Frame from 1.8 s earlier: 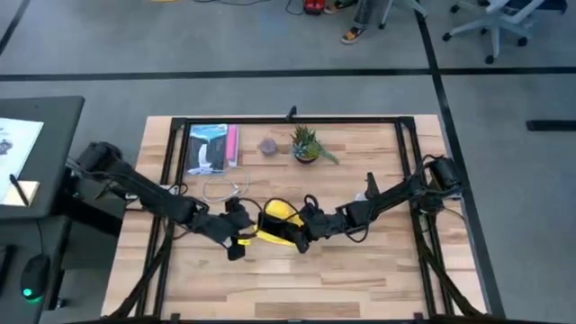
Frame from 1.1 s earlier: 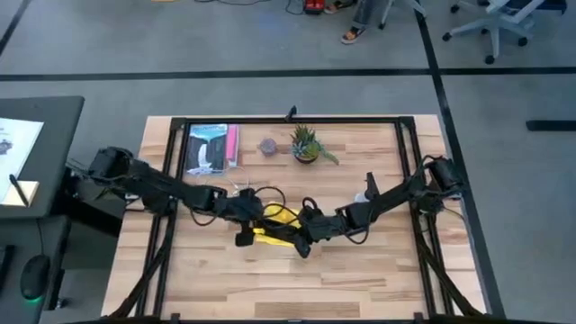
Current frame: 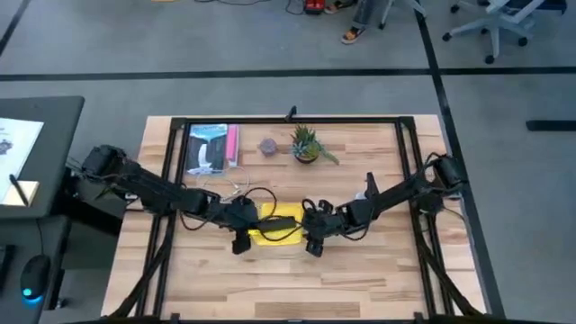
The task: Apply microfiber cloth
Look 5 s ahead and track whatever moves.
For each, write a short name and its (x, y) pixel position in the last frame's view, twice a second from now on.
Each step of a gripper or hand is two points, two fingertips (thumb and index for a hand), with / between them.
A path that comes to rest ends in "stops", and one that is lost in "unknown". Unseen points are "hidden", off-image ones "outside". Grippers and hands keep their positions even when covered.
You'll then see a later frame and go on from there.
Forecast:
black smartphone: (275, 224) (252, 206) (249, 204) (246, 201) (245, 198) (249, 196) (253, 194) stops
yellow microfiber cloth: (277, 224) (278, 224) (276, 215) (275, 206) (271, 196) (262, 190) (255, 193) (263, 194) (276, 194) (261, 205) (256, 209)
left gripper: (269, 222)/(269, 229) (244, 210)/(247, 215) (241, 207)/(244, 213) (238, 205)/(241, 211) (237, 202)/(240, 209) (241, 202)/(244, 208) stops
right gripper: (293, 219)/(292, 230) (287, 222)/(287, 238) (284, 214)/(283, 227) (280, 206)/(278, 215) (275, 198)/(272, 203) (265, 193)/(262, 199) (258, 196)/(254, 200) (265, 196)/(261, 199) (277, 193)/(272, 197) (265, 206)/(260, 210) (260, 210)/(256, 213)

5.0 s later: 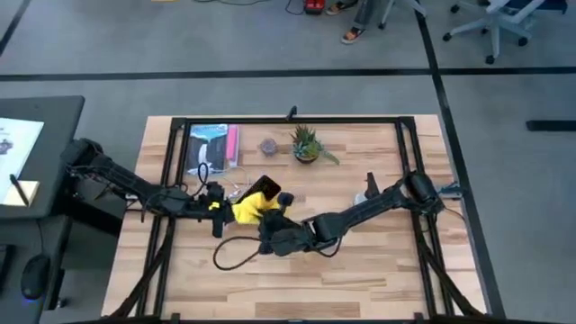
yellow microfiber cloth: (256, 209) (257, 205) (258, 206) (254, 205) (256, 195) (254, 193) (251, 194) (257, 192) (255, 204) (259, 204) (265, 201)
right gripper: (260, 210)/(256, 213) (263, 206)/(258, 210) (263, 207)/(258, 211) (259, 207)/(255, 211) (262, 197)/(258, 201) (261, 196)/(256, 200) (258, 197)/(253, 200) (265, 194)/(260, 197) (263, 205)/(259, 209) (266, 204)/(262, 208) (271, 201)/(266, 205)

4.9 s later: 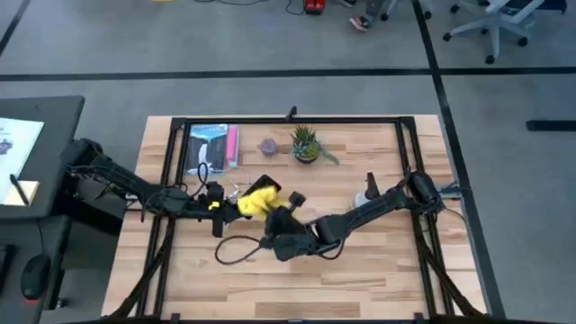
black smartphone: (257, 194) (255, 196) (257, 195) (257, 195) (256, 197) (255, 206) (254, 245) (252, 256) (265, 247) stops
yellow microfiber cloth: (262, 203) (277, 190) (258, 196) (261, 197) (299, 214) (314, 217) (317, 219) (318, 220) (323, 223) (330, 230) (336, 237)
left gripper: (245, 202)/(248, 209) (245, 203)/(248, 210) (245, 203)/(248, 210) (245, 203)/(248, 210) (246, 204)/(250, 210) (249, 208)/(252, 214) (250, 242)/(251, 249) (249, 252)/(249, 259) (261, 243)/(257, 250) (262, 240)/(258, 246) (261, 237)/(257, 244)
right gripper: (268, 203)/(264, 207) (281, 191)/(276, 195) (263, 195)/(259, 200) (266, 197)/(262, 201) (301, 214)/(295, 217) (316, 217)/(311, 220) (318, 219)/(313, 222) (319, 220)/(313, 222) (324, 222)/(318, 225) (311, 226)/(306, 234) (293, 230)/(289, 244)

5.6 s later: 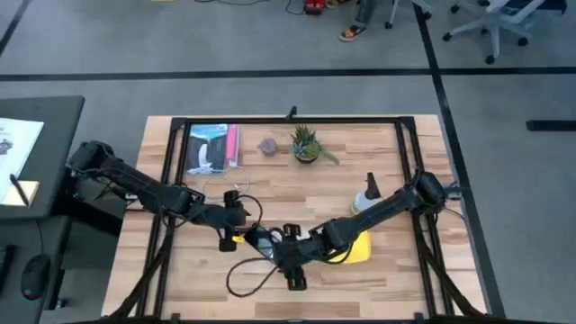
right gripper: (272, 235)/(268, 257) (257, 229)/(252, 243) (260, 232)/(255, 247) (258, 233)/(255, 247) (251, 226)/(249, 241) (245, 224)/(243, 238) (260, 223)/(261, 239) (253, 230)/(253, 243) (259, 228)/(261, 243) (253, 228)/(251, 241) (255, 225)/(255, 239)

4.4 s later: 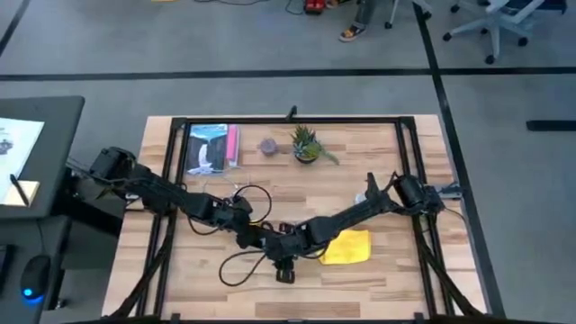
black smartphone: (265, 239) (264, 236) (263, 234) (262, 233) (261, 231) (259, 227) stops
left gripper: (267, 231)/(263, 238) (267, 230)/(262, 237) (267, 229)/(261, 237) (266, 228)/(259, 236) (265, 224)/(258, 236) (260, 219)/(254, 233) (238, 209)/(237, 222) (220, 197)/(219, 209) (222, 192)/(220, 202) (223, 183)/(221, 193) (225, 183)/(223, 193)
right gripper: (253, 229)/(250, 241) (255, 225)/(254, 239) (258, 224)/(260, 239) (258, 225)/(262, 239) (255, 225)/(261, 239) (260, 221)/(266, 236) (295, 207)/(297, 224) (343, 204)/(347, 218) (372, 197)/(377, 207) (378, 203)/(382, 211) (370, 201)/(372, 211)

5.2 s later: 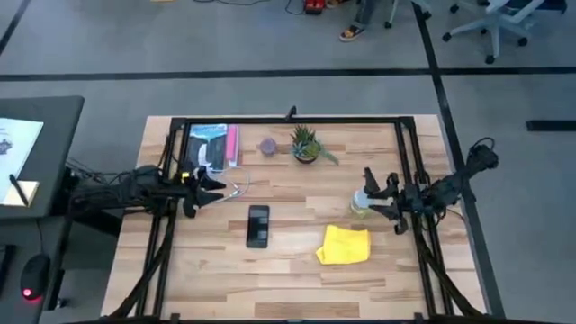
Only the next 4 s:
human hand: outside outside outside outside outside (24, 320)/(20, 309) (42, 288)/(20, 277) (48, 272)/(23, 264) (46, 273)/(24, 265)

